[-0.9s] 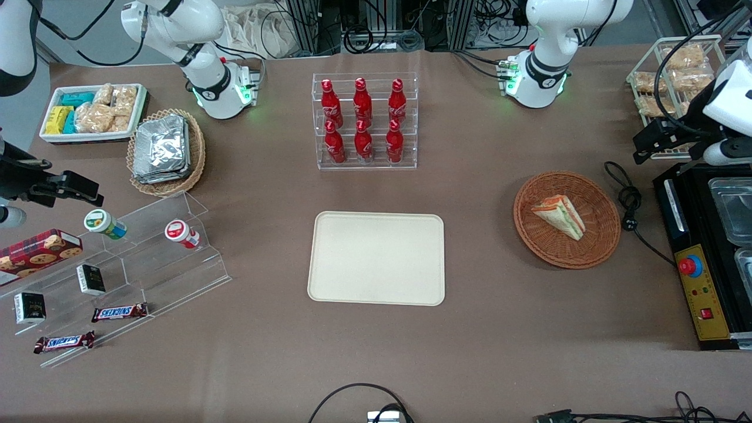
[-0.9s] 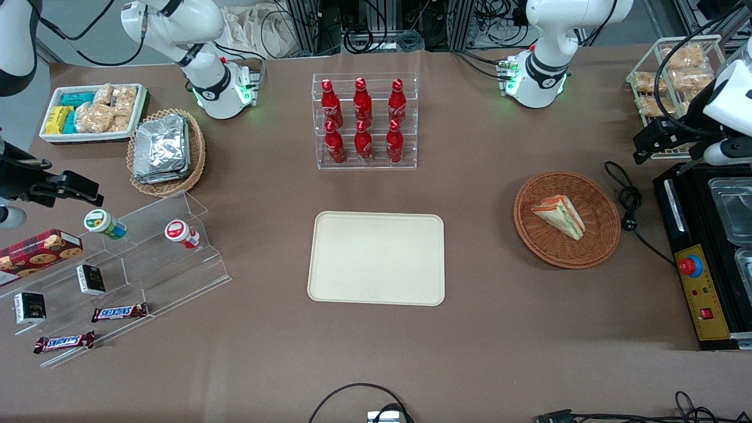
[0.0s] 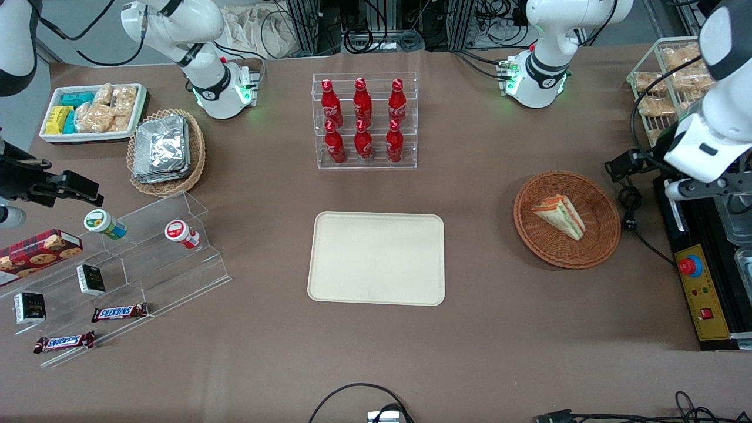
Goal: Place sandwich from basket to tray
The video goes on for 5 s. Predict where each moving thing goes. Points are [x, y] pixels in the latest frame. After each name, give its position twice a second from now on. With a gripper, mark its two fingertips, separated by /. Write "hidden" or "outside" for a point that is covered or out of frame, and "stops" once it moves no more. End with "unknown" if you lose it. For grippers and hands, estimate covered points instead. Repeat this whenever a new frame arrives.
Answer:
wrapped triangular sandwich: [560, 216] [560, 216] [560, 216] [560, 216] [560, 216] [560, 216] [559, 216] [556, 215] [553, 209] [538, 219] [508, 230]
gripper: [614, 178]/[659, 172] [592, 191]/[628, 177] [580, 195]/[609, 177] [568, 203]/[592, 184] [561, 211]/[581, 192] [556, 216]/[575, 197] [552, 216]/[566, 201] [553, 212]/[558, 207] [549, 200]/[556, 197] [538, 205]/[546, 205] [496, 211]/[505, 212]

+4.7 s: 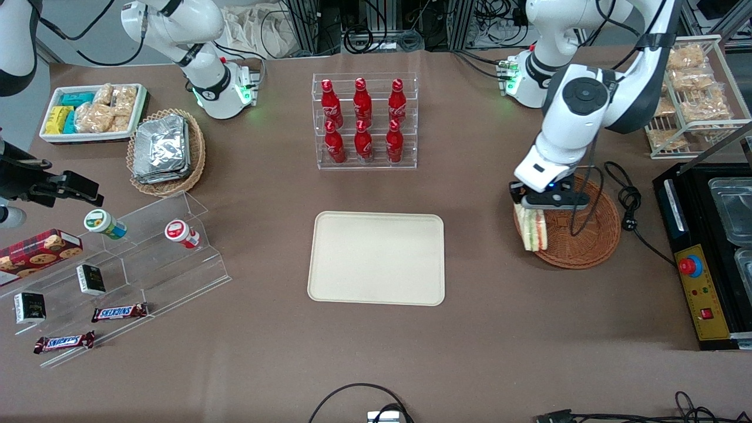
wrapped triangular sandwich: [531, 223] [490, 234] [449, 246] [420, 255] [414, 257] stops
gripper: [526, 209]/[535, 209] [474, 216]/[483, 217] [432, 224]/[441, 225] [412, 238]/[420, 239] [412, 246]/[419, 247] [404, 244]/[428, 247] [404, 252]/[432, 254] [420, 266]/[452, 265] [469, 267]/[504, 259] [514, 269]/[550, 256] [554, 250]/[593, 238]

